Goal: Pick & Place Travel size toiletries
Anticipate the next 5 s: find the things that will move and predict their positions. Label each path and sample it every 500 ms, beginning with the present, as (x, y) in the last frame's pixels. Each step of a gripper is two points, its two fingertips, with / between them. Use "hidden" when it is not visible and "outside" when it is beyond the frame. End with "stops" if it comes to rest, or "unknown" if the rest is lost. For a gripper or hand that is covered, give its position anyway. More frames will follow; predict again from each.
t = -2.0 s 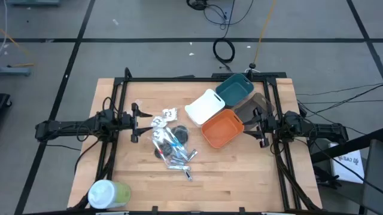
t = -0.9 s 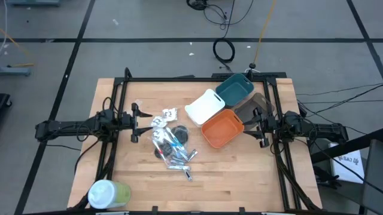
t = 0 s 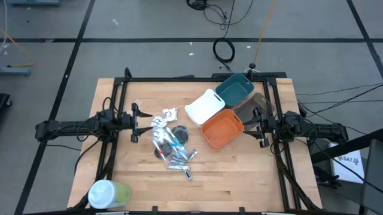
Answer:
white printed sachet: (170, 114) (170, 114) (170, 114) (170, 114) (170, 114) (170, 114) (172, 109) (181, 109) (195, 113) (208, 115) (214, 114)
robot's left gripper: (154, 117)/(154, 128) (154, 117)/(154, 128) (154, 116)/(153, 126) (155, 111)/(157, 119) (166, 105)/(172, 111) (167, 111)/(174, 116) (171, 110)/(172, 110) (185, 103)/(185, 104) (200, 116)/(200, 117) (213, 114)/(213, 114) (215, 114)/(215, 115)
robot's right gripper: (241, 133)/(240, 127) (241, 133)/(240, 127) (241, 133)/(240, 127) (241, 133)/(240, 127) (241, 133)/(240, 127) (241, 133)/(240, 127) (241, 133)/(240, 127) (244, 129)/(243, 123) (243, 118)/(243, 112) (232, 119)/(235, 110) (221, 119)/(222, 108)

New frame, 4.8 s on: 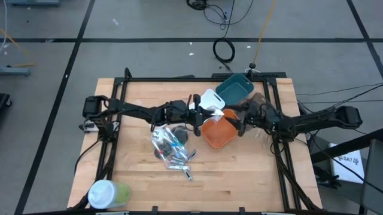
white printed sachet: (214, 114) (214, 114) (214, 113) (219, 105) (225, 96) (234, 88) (233, 91) (230, 95) stops
robot's left gripper: (215, 114)/(215, 114) (215, 115)/(215, 115) (215, 115)/(215, 115) (210, 106)/(213, 116) (182, 96)/(188, 106) (173, 97)/(178, 103) (172, 96)/(178, 103) (175, 110)/(179, 117) (153, 119)/(158, 125) (152, 122)/(154, 130) (153, 124)/(154, 126)
robot's right gripper: (225, 116)/(228, 106) (214, 119)/(216, 108) (215, 115)/(215, 112) (215, 112)/(216, 111) (231, 91)/(231, 90) (237, 86)/(238, 86) (233, 87)/(239, 82) (228, 90)/(234, 83) (227, 94)/(231, 86) stops

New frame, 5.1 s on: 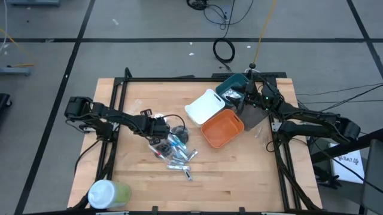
white printed sachet: (157, 121) (171, 117) (185, 112) (202, 118) (212, 118) (215, 118) (216, 118) (220, 112) (231, 99) (239, 88) (241, 85)
robot's left gripper: (153, 125)/(154, 125) (161, 120)/(161, 120) (176, 114)/(176, 114) (197, 117)/(197, 117) (207, 118)/(207, 118) (210, 117)/(210, 117) (210, 117)/(210, 117) (204, 110)/(205, 120) (182, 104)/(185, 115) (170, 99)/(176, 107) (170, 100)/(176, 108)
robot's right gripper: (226, 96)/(230, 87) (226, 97)/(230, 88) (223, 104)/(226, 95) (221, 117)/(222, 106) (221, 122)/(221, 110) (221, 122)/(220, 111) (217, 118)/(217, 116) (218, 117)/(218, 115) (228, 105)/(228, 104) (242, 89)/(242, 88) (240, 87)/(242, 85)

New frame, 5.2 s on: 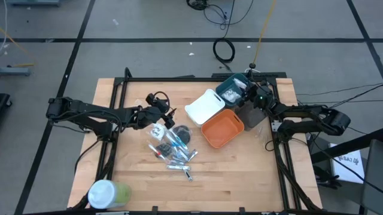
white printed sachet: (157, 132) (157, 132) (157, 132) (157, 132) hidden hidden hidden (181, 101) (206, 106) (218, 109) (218, 109)
robot's left gripper: (170, 100)/(177, 108) (170, 100)/(177, 108) (169, 102)/(175, 111) (158, 120)/(164, 127) (149, 127)/(156, 132) (151, 131)/(155, 133) (151, 117)/(151, 117) (185, 99)/(185, 99) (208, 107)/(208, 107) (215, 110)/(215, 110) (215, 110)/(215, 110)
robot's right gripper: (239, 87)/(243, 84) (236, 88)/(245, 83) (226, 98)/(229, 88) (228, 108)/(227, 97) (228, 108)/(227, 97) (228, 108)/(226, 98) (227, 107)/(227, 96) (222, 112)/(224, 100) (220, 115)/(223, 102) (221, 116)/(222, 104) (221, 111)/(222, 108)

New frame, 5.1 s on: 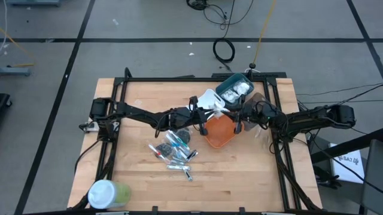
white printed sachet: (218, 109) (217, 109) (226, 100) (234, 92) (239, 87) (239, 89) (238, 91) (236, 92) stops
robot's left gripper: (215, 110)/(215, 110) (212, 107)/(214, 112) (175, 95)/(180, 104) (163, 99)/(168, 105) (163, 100)/(169, 106) (163, 100)/(169, 106) (171, 118)/(174, 125) (164, 147)/(165, 154) (159, 152)/(159, 160) (167, 156)/(166, 164) (169, 154)/(168, 161)
robot's right gripper: (221, 110)/(222, 109) (221, 110)/(221, 109) (229, 103)/(229, 103) (238, 89)/(239, 88) (234, 88)/(237, 85) (235, 86)/(243, 80) (229, 90)/(237, 82) (227, 96)/(234, 87) (226, 98)/(232, 90) stops

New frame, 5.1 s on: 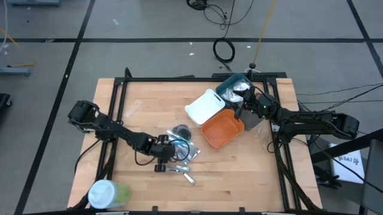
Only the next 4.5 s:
wrapped red toothbrush: hidden hidden hidden hidden (159, 153) (160, 152) (162, 150) (177, 138) (199, 120) (207, 117)
robot's left gripper: (169, 155)/(168, 160) (174, 153)/(174, 153) (172, 146)/(172, 147) (167, 153)/(167, 154) (168, 145)/(169, 147) (170, 144)/(172, 150) (171, 143)/(171, 145) (184, 138)/(185, 138) (209, 119)/(209, 120) (218, 117)/(218, 117)
robot's right gripper: (226, 100)/(232, 91) (226, 100)/(232, 91) (226, 100)/(232, 92) (226, 100)/(232, 91) (226, 100)/(232, 91) (226, 99)/(232, 91) (226, 100)/(232, 91) (226, 100)/(231, 91) (220, 115)/(221, 104) (209, 124)/(209, 112)

